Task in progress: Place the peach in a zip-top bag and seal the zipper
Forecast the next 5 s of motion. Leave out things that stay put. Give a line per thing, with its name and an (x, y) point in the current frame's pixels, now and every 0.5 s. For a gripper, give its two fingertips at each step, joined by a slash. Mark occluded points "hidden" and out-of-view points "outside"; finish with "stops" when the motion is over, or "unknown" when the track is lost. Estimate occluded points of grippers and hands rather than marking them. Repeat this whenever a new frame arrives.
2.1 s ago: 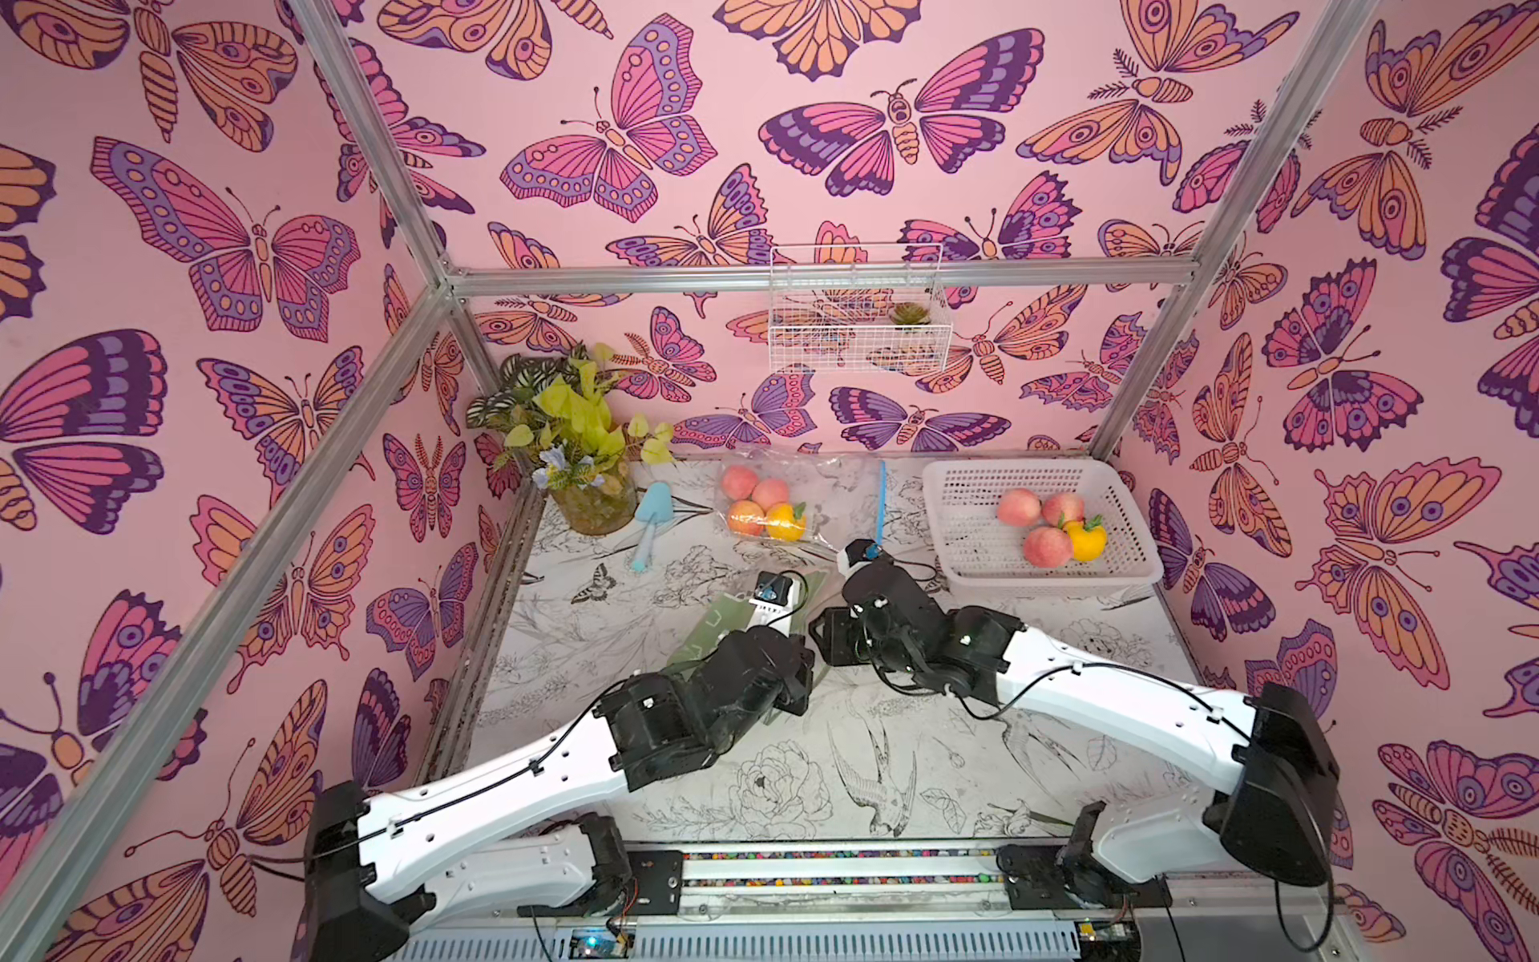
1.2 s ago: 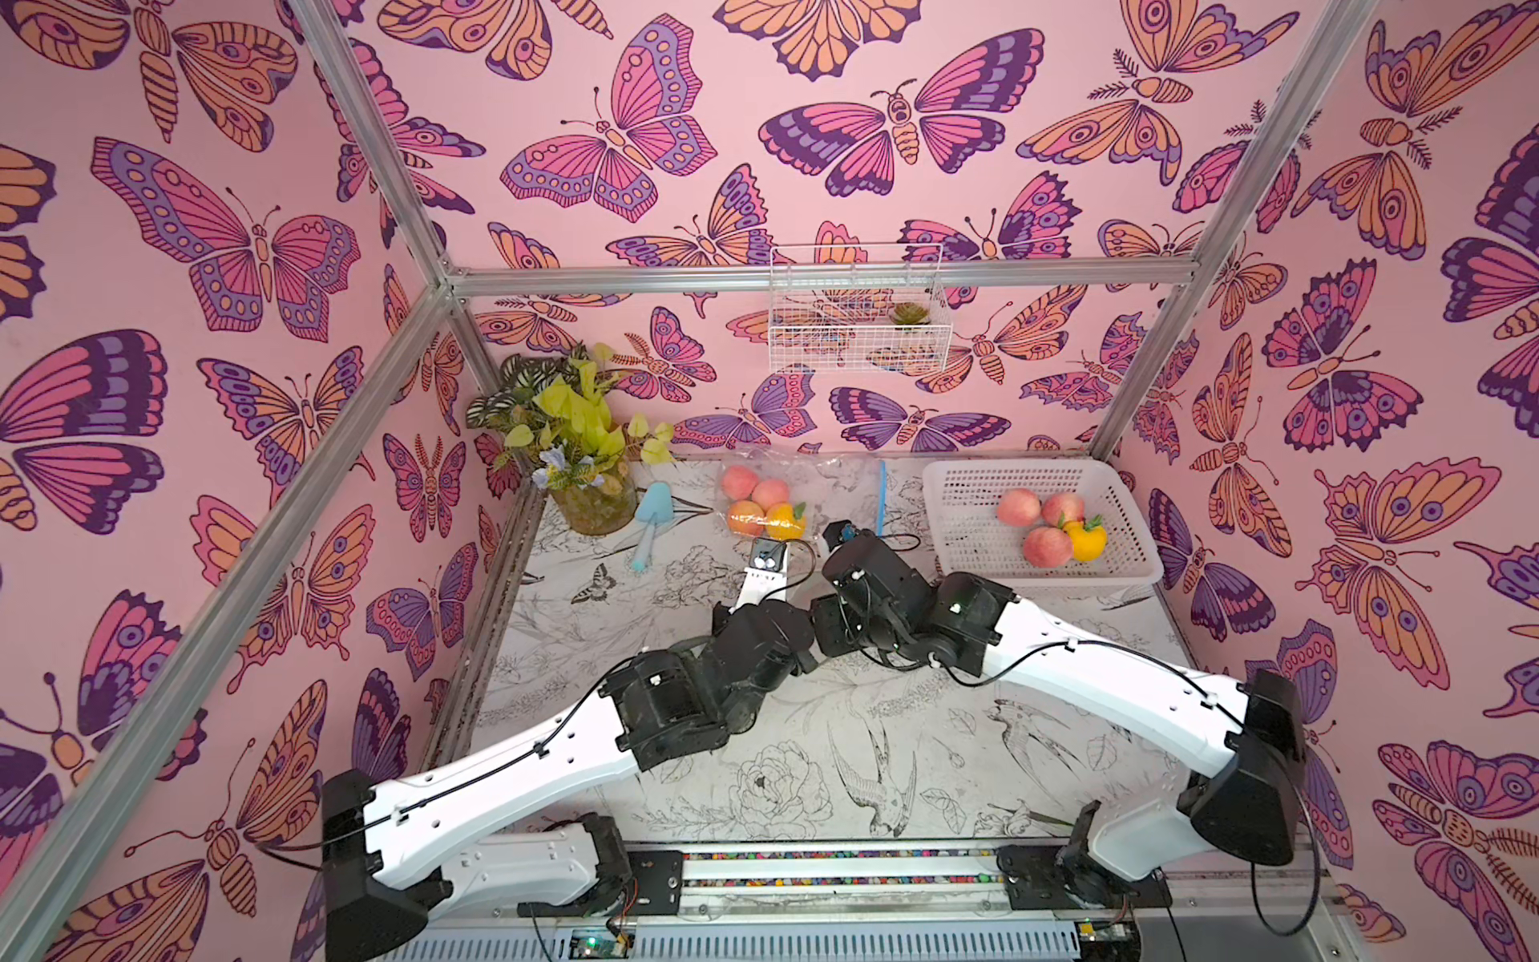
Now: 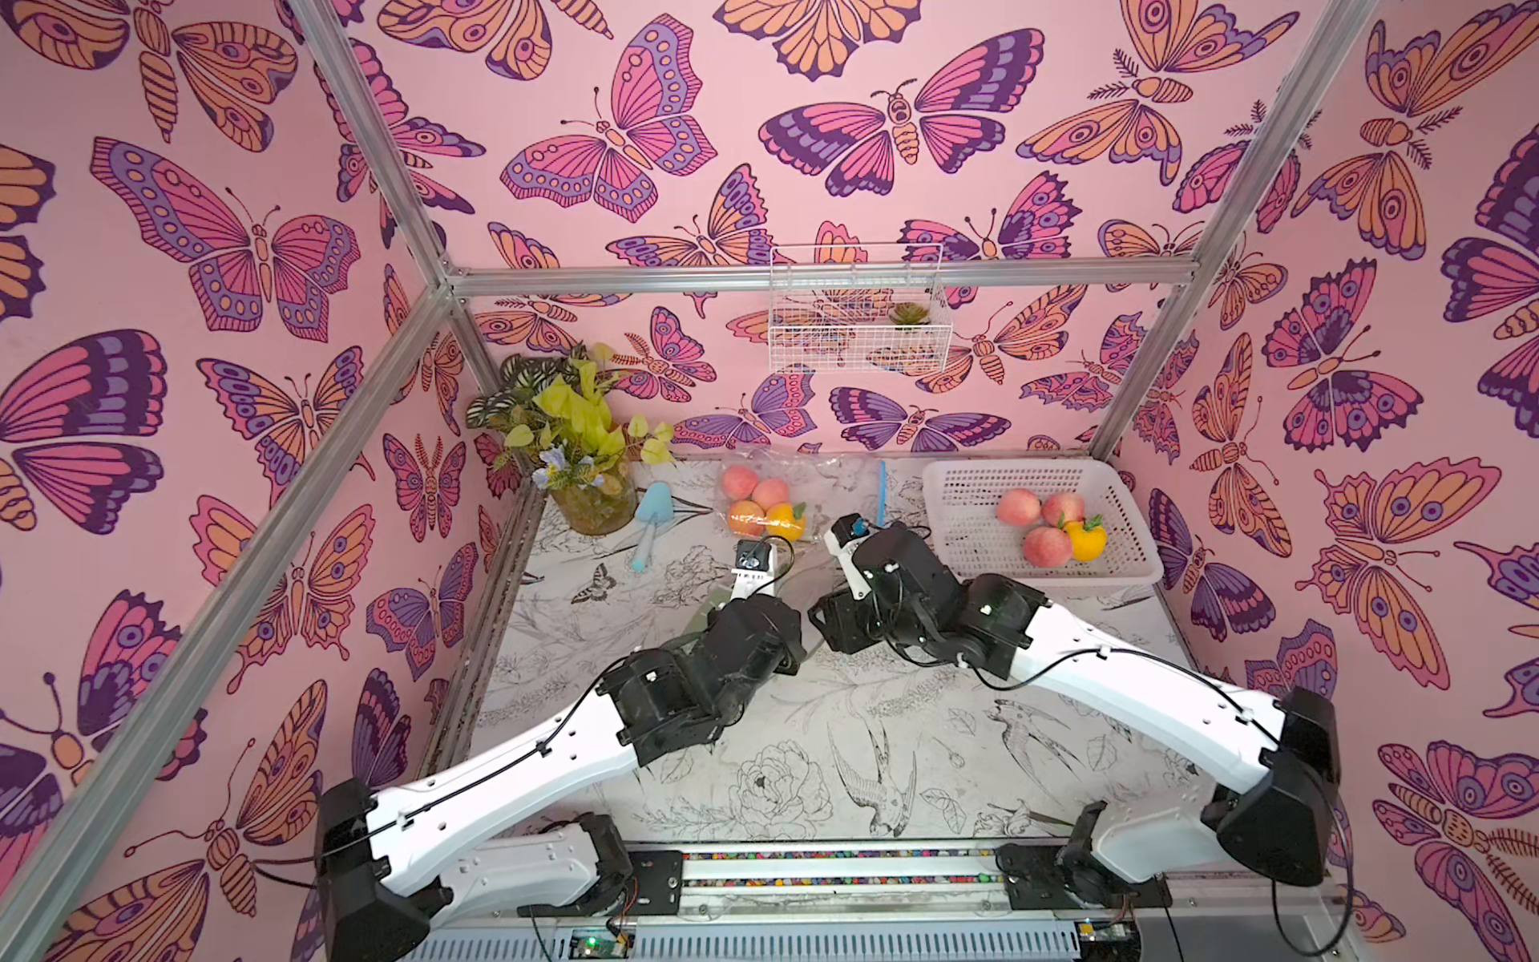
pink peach: (1046, 546) hidden hidden (1046, 546) (1046, 546) (1043, 540) (1043, 541) (1036, 528) (976, 538) (893, 567) (855, 589)
robot's left gripper: (778, 602)/(779, 602) (790, 611)/(791, 611) (789, 617)/(790, 617) (788, 616)/(789, 616) (786, 615)/(787, 615) (785, 616)/(786, 616) (784, 615)/(785, 615) (786, 615)/(787, 615) (802, 600)/(803, 600) (812, 593)/(812, 593) (821, 589)/(822, 590)
robot's right gripper: (809, 616)/(842, 604) (921, 538)/(957, 538) (1033, 526)/(1069, 537) (1036, 534)/(1077, 548) (1025, 538)/(1067, 550) (1024, 527)/(1065, 539) (1027, 530)/(1063, 541) (1029, 510)/(1063, 526) (980, 527)/(1006, 540) (888, 573)/(907, 573) (852, 586)/(874, 586)

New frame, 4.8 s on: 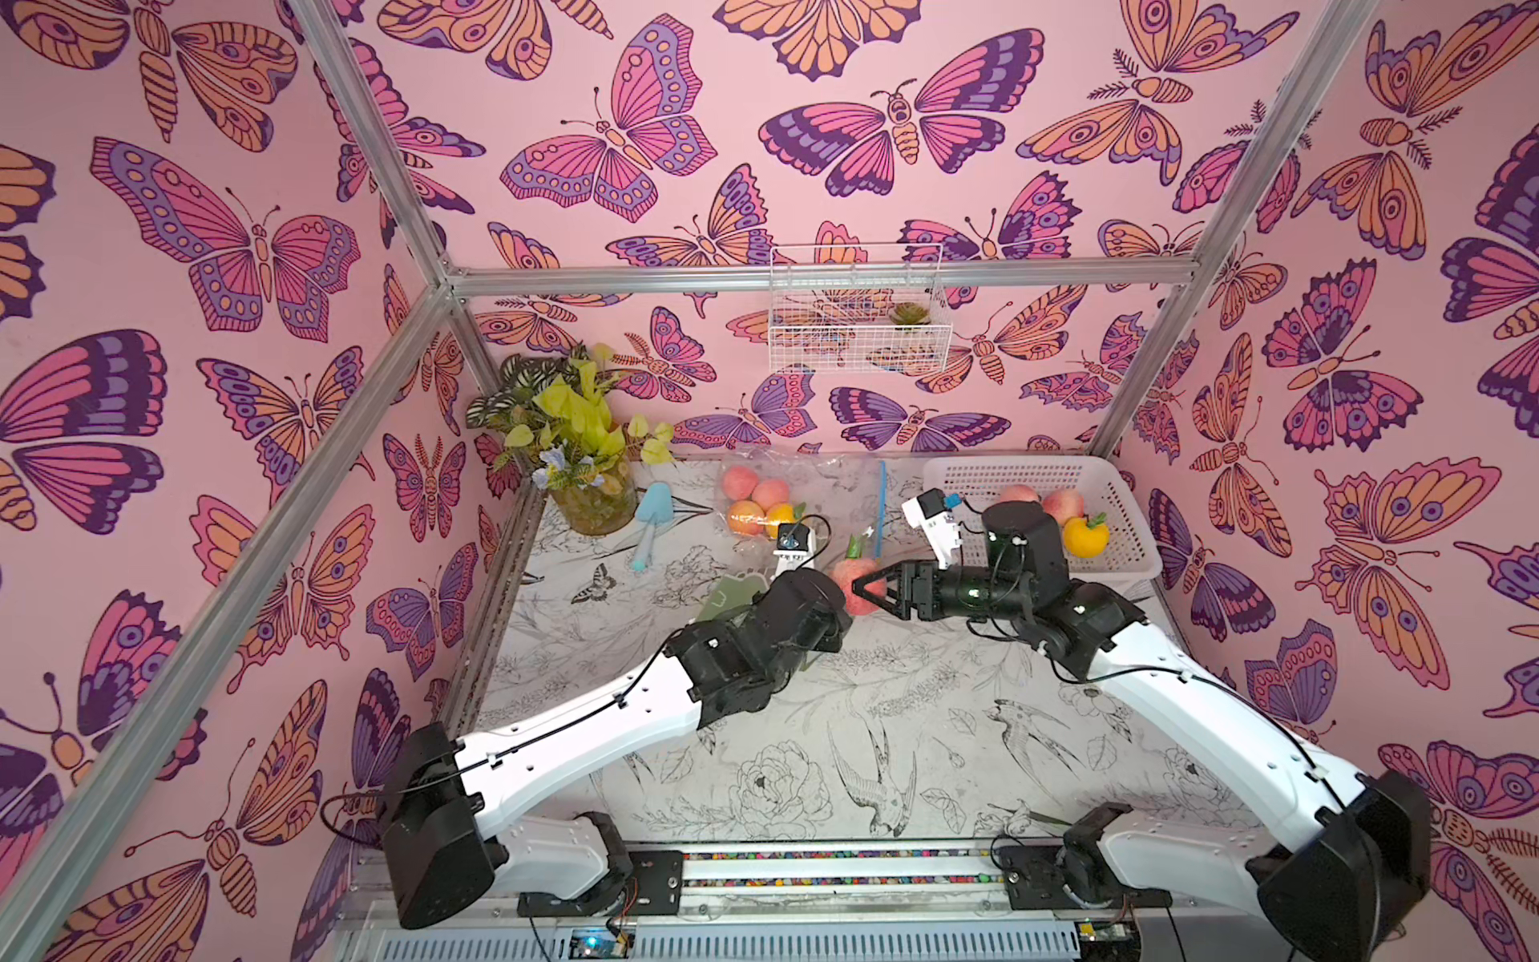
robot's left gripper: (819, 591)/(820, 591) (827, 583)/(827, 583) (837, 592)/(838, 592) (828, 594)/(829, 594) (788, 594)/(789, 594) (764, 603)/(765, 603) (761, 609)/(762, 609) (767, 610)/(768, 610) (770, 609)/(771, 609) (773, 608)/(774, 608) (779, 599)/(780, 599)
robot's right gripper: (855, 586)/(874, 585) (849, 596)/(875, 596) (843, 599)/(869, 596) (833, 602)/(874, 594) (900, 547)/(956, 541) (997, 513)/(1054, 526) (998, 506)/(1049, 517) (997, 496)/(1047, 506) (996, 497)/(1039, 505) stops

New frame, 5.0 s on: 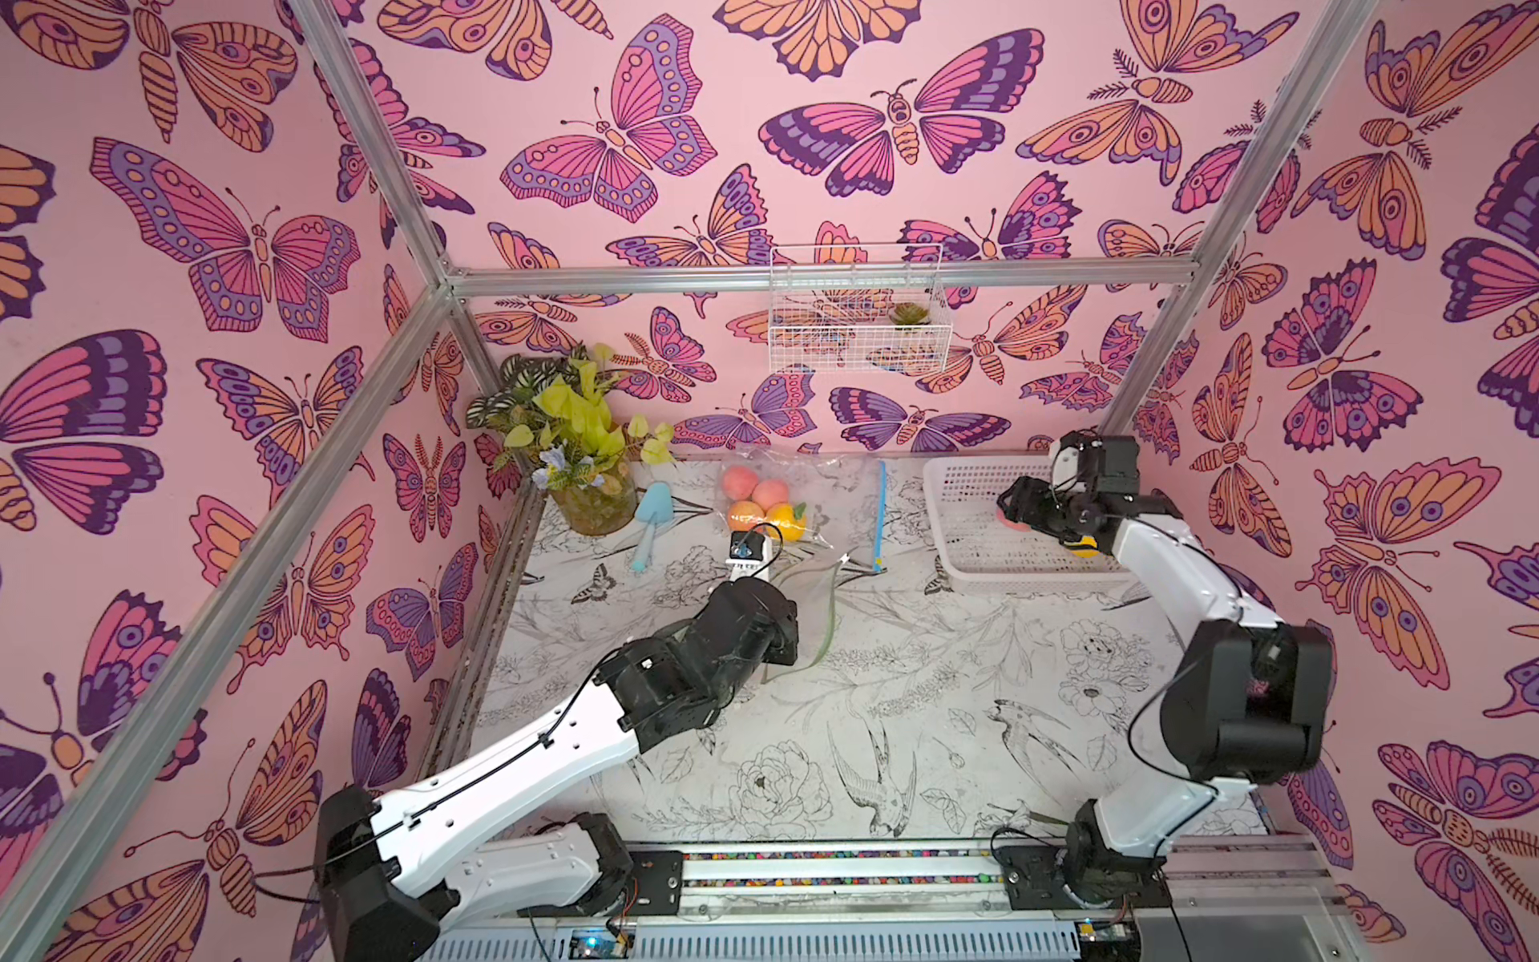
pink peach: (1017, 505) (949, 537) (882, 576) (843, 599) (833, 602) hidden hidden hidden hidden hidden hidden
robot's left gripper: (779, 599)/(780, 599) (798, 600)/(798, 600) (803, 592)/(803, 592) (813, 590)/(814, 590) (825, 589)/(826, 589) (824, 588)/(825, 588) (807, 589)/(808, 589) (793, 598)/(794, 598) stops
robot's right gripper: (999, 500)/(1032, 512) (930, 531)/(958, 532) (856, 583)/(878, 571) (821, 604)/(842, 594) (817, 601)/(849, 591) (817, 601)/(858, 587) (840, 577)/(886, 557) (948, 522)/(1006, 522) (1017, 504)/(1071, 516) (1054, 504)/(1107, 519) (1053, 522)/(1107, 533)

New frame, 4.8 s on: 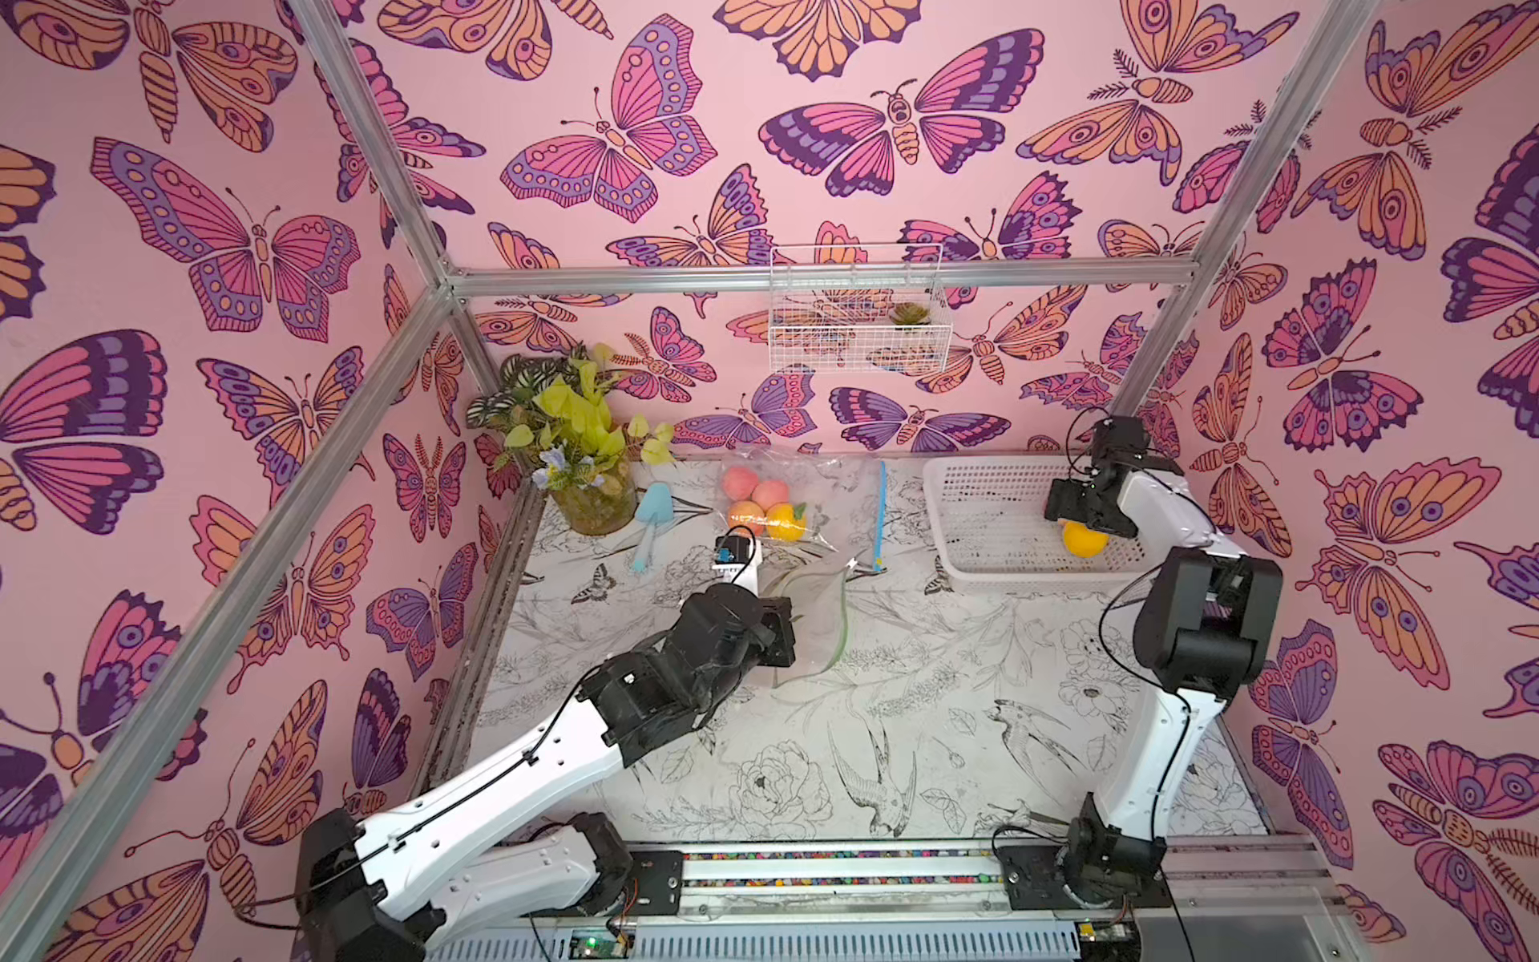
yellow bell pepper: (1085, 536) (1083, 535) (1084, 543) (1080, 544) (1030, 532) (938, 548) (856, 589) (832, 611) (832, 604) (810, 633) (797, 639)
robot's left gripper: (787, 601)/(788, 601) (788, 602)/(789, 602) (788, 602)/(788, 602) (788, 602)/(788, 602) (787, 603)/(788, 603) (787, 603)/(787, 603) (797, 596)/(798, 596) (806, 596)/(807, 596) (820, 599)/(821, 599) (819, 597)/(820, 597) (804, 596)/(804, 596)
robot's right gripper: (1054, 512)/(1107, 524) (1053, 529)/(1105, 539) (1061, 537)/(1101, 546) (1062, 533)/(1102, 547) (1014, 530)/(1051, 542) (929, 544)/(957, 540) (848, 605)/(867, 587) (820, 625)/(841, 611) (818, 611)/(847, 598) (813, 612)/(850, 594) (836, 593)/(877, 571)

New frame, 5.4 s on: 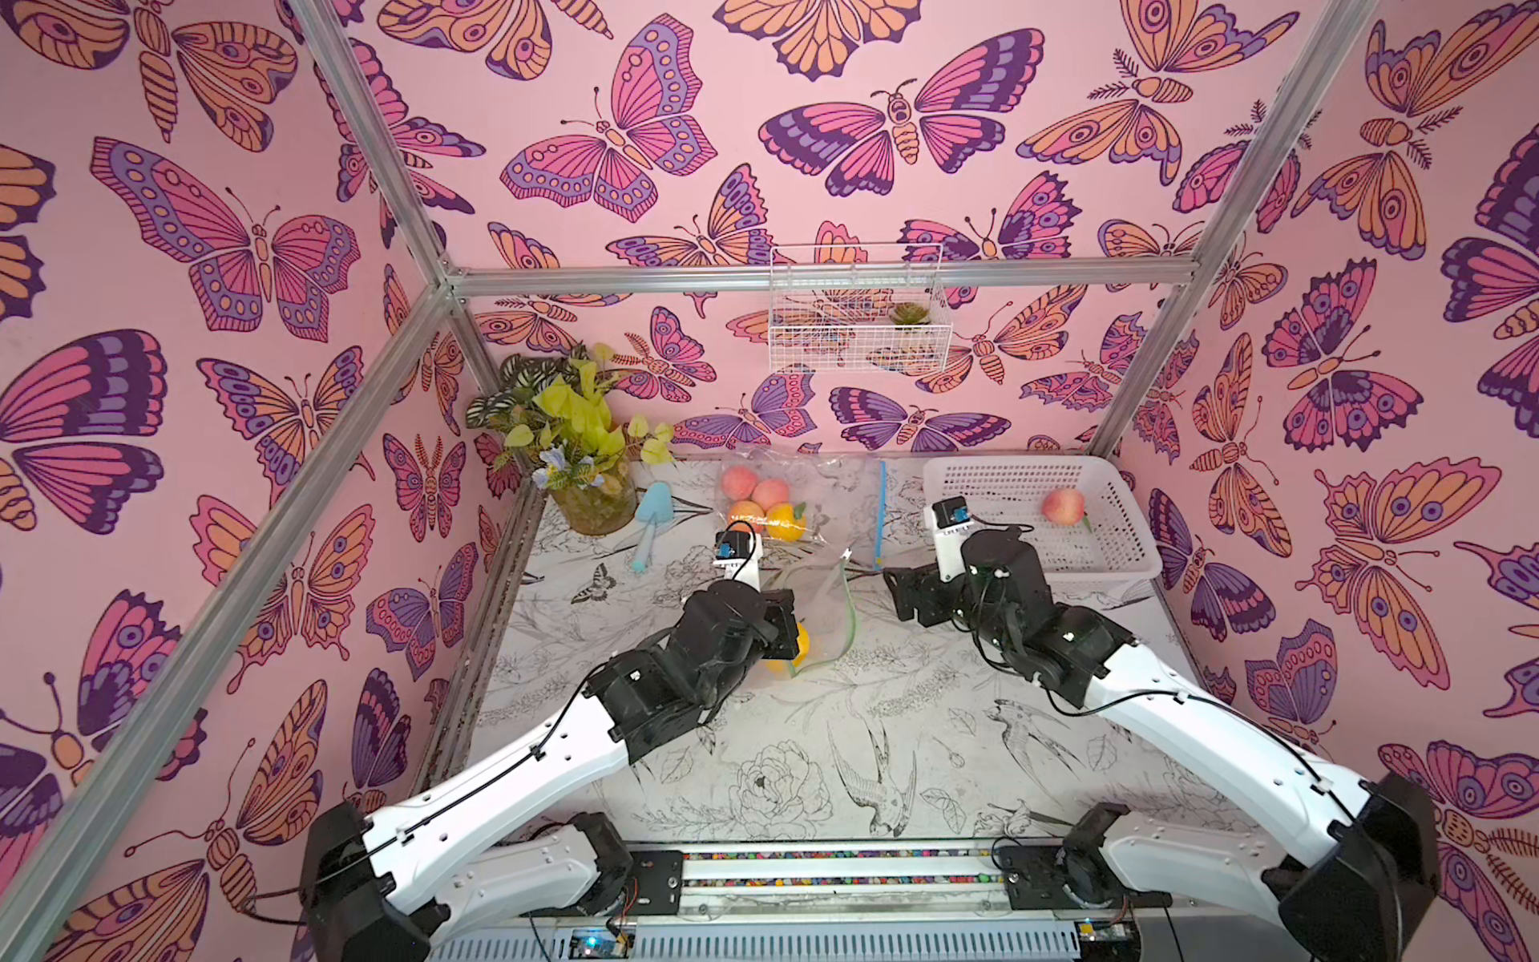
pink peach: (1063, 505) hidden hidden (1062, 505) (1060, 506) (1058, 512) (1057, 518) (1046, 527) (993, 554) (908, 596) (865, 608)
robot's right gripper: (885, 572)/(938, 557) (984, 538)/(1040, 543) (1032, 508)/(1083, 522) (1044, 498)/(1094, 514) (1040, 503)/(1087, 519) (1042, 494)/(1081, 509) (1042, 509)/(1075, 523) (1037, 509)/(1069, 527) (997, 537)/(1026, 546) (875, 616)/(896, 602) (811, 646)/(831, 628)

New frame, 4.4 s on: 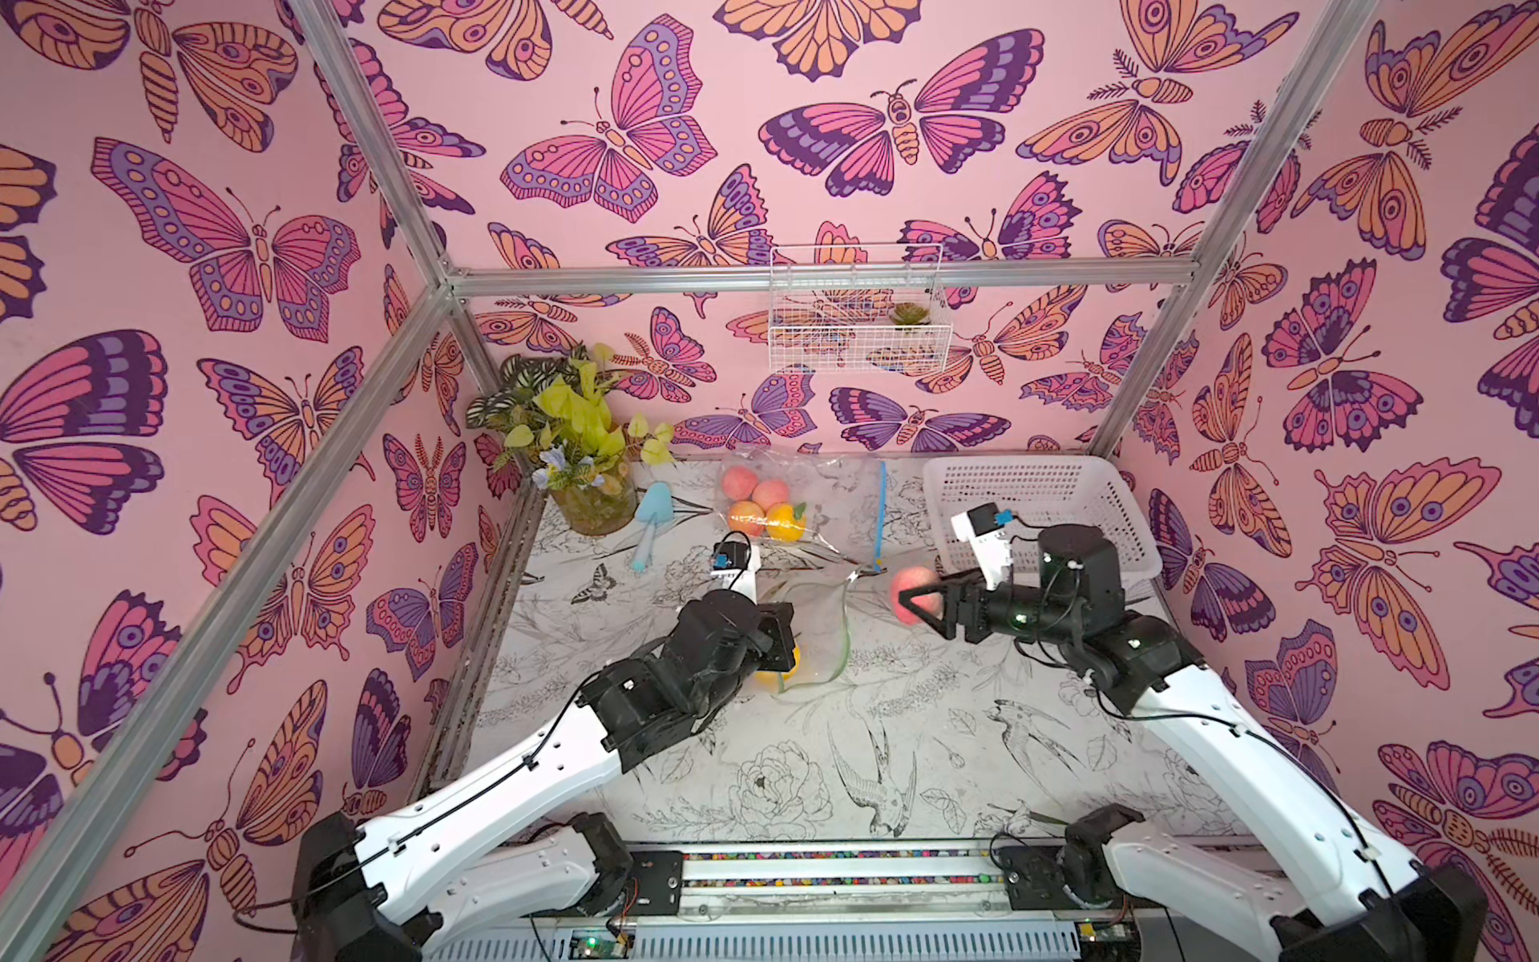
pink peach: hidden hidden hidden hidden hidden (776, 655) (778, 670) (784, 679) stops
pink peach: (916, 594) (874, 606) (831, 617) (816, 625) (802, 626) (794, 624) (808, 635) (820, 645) (826, 652) (832, 658) (832, 664)
yellow bell pepper: (777, 664) (782, 665) (787, 666) (789, 667) (776, 670) (749, 676) (739, 686) stops
robot's left gripper: (790, 607)/(790, 607) (791, 607)/(792, 607) (801, 608)/(802, 608) (809, 607)/(809, 608) (796, 606)/(797, 606) (778, 607)/(779, 607) (782, 621)/(782, 621) (781, 624)/(782, 625) (780, 623)/(781, 624) (766, 586)/(803, 611) (822, 575)/(847, 617)
robot's right gripper: (901, 596)/(924, 587) (816, 648)/(836, 630) (802, 633)/(827, 616) (800, 628)/(840, 605) (818, 614)/(859, 582) (893, 599)/(931, 562) (883, 649)/(899, 607) (869, 649)/(876, 611) (870, 650)/(870, 640) stops

